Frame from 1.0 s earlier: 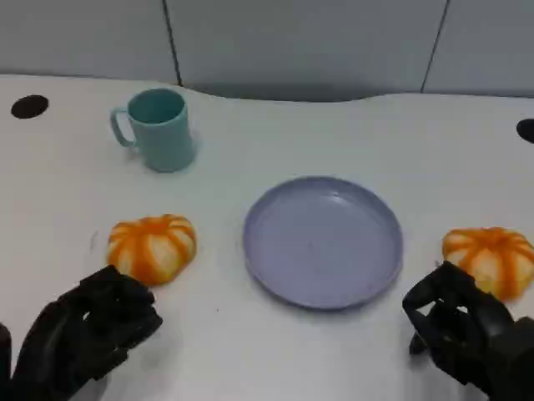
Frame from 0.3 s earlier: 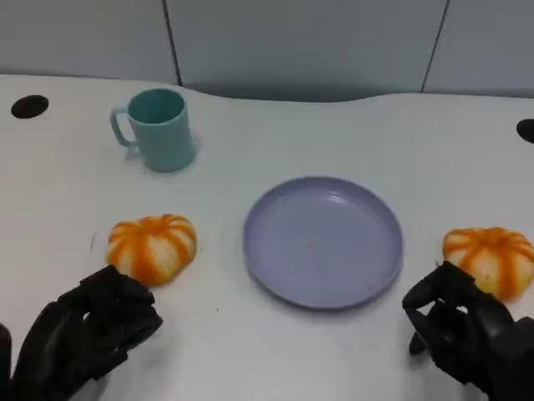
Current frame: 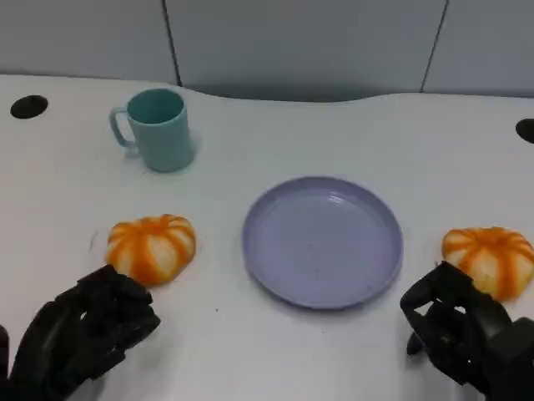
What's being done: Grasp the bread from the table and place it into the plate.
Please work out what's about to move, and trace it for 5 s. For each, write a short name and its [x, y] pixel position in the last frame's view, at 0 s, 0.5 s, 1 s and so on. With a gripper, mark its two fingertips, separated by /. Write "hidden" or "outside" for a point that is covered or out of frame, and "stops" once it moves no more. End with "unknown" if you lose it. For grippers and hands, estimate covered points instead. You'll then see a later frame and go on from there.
orange striped bread roll: [152, 249] [152, 249] [152, 249] [153, 249] [154, 249] [154, 246] [160, 210] [228, 165] [309, 182] [314, 222] [303, 252]
left gripper: [159, 319]/[151, 301] [166, 297]/[165, 276] [140, 288]/[164, 195] [149, 284]/[167, 206] [157, 281]/[169, 217] [159, 277]/[163, 220] [175, 246]/[160, 188] [239, 207]/[227, 140] [306, 227]/[311, 158] [300, 252]/[323, 180] [286, 244]/[329, 164]
right gripper: [410, 352]/[419, 330] [399, 352]/[408, 330] [395, 353]/[405, 333] [396, 356]/[406, 335] [398, 359]/[408, 338] [399, 360]/[409, 338] [398, 359]/[407, 338] [395, 357]/[404, 336] stops

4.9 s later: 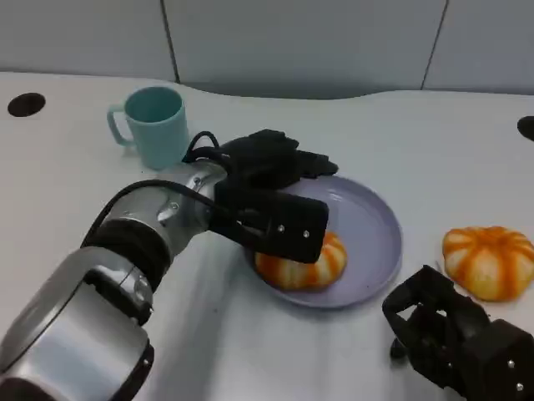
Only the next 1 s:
left gripper: [292, 246]/[337, 169] [263, 235]/[297, 147] [201, 247]/[218, 195]

